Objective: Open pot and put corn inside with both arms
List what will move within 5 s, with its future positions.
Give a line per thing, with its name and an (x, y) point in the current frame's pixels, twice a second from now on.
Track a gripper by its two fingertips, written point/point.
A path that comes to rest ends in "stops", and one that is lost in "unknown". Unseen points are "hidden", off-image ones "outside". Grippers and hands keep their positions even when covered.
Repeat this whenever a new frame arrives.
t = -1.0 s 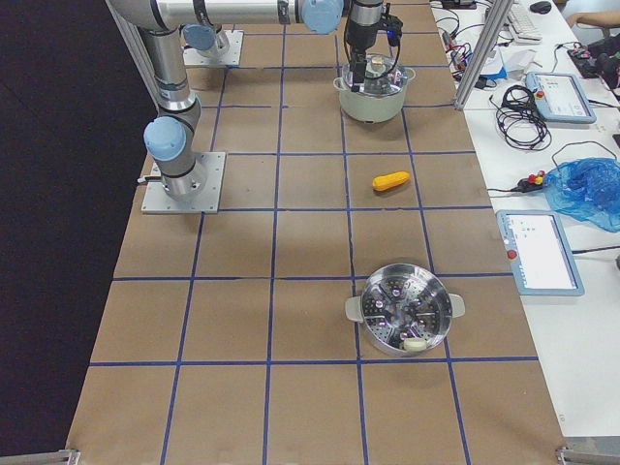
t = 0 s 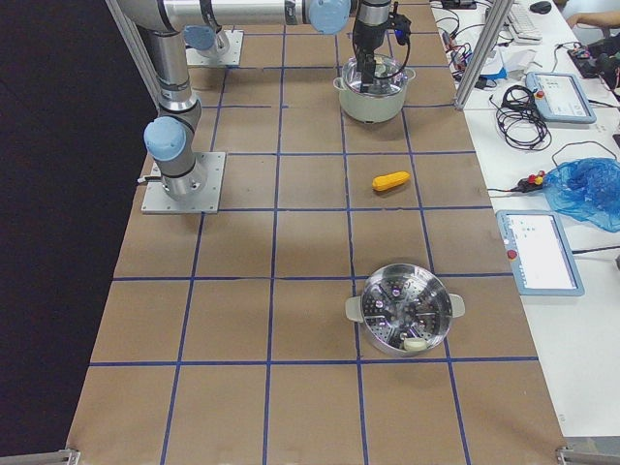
yellow corn cob: (390, 180) (390, 180) (390, 180) (390, 180) (390, 180) (389, 169) (386, 154) (384, 139) (383, 106) (378, 80) (375, 73)
glass pot lid: (375, 74) hidden hidden hidden (375, 74) hidden hidden hidden (375, 60) hidden hidden
left gripper: outside outside outside outside (383, 65)/(385, 58) (381, 66)/(383, 60) (379, 68)/(380, 63) (376, 70)/(377, 66) (376, 56)/(377, 51) (372, 37)/(373, 32) (370, 31)/(370, 26)
right gripper: (365, 87)/(370, 79) (386, 136)/(394, 130) (396, 163)/(403, 156) (397, 172)/(400, 165) (398, 182)/(398, 174) (395, 175)/(396, 166) (391, 161)/(394, 151) (387, 146)/(392, 137) (385, 113)/(389, 104) (381, 87)/(384, 78) (377, 79)/(381, 71)

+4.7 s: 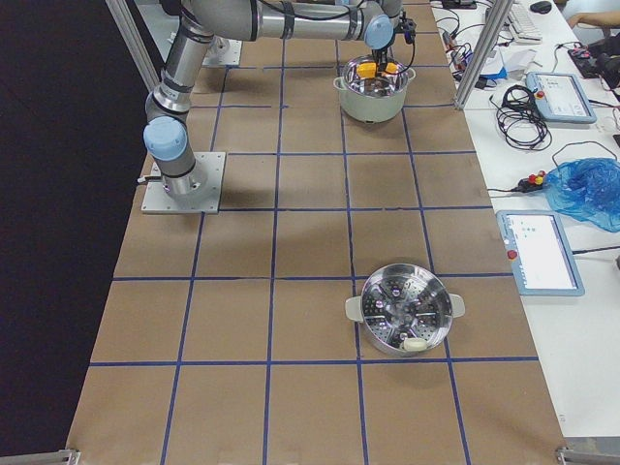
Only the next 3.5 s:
yellow corn cob: (376, 70) (374, 76) (373, 83) (372, 88) stops
right gripper: (379, 76)/(382, 67) (377, 82)/(380, 74) (374, 89)/(378, 80) (372, 89)/(376, 81) (365, 81)/(371, 73) (348, 76)/(353, 68) (337, 75)/(343, 67) (333, 76)/(339, 69)

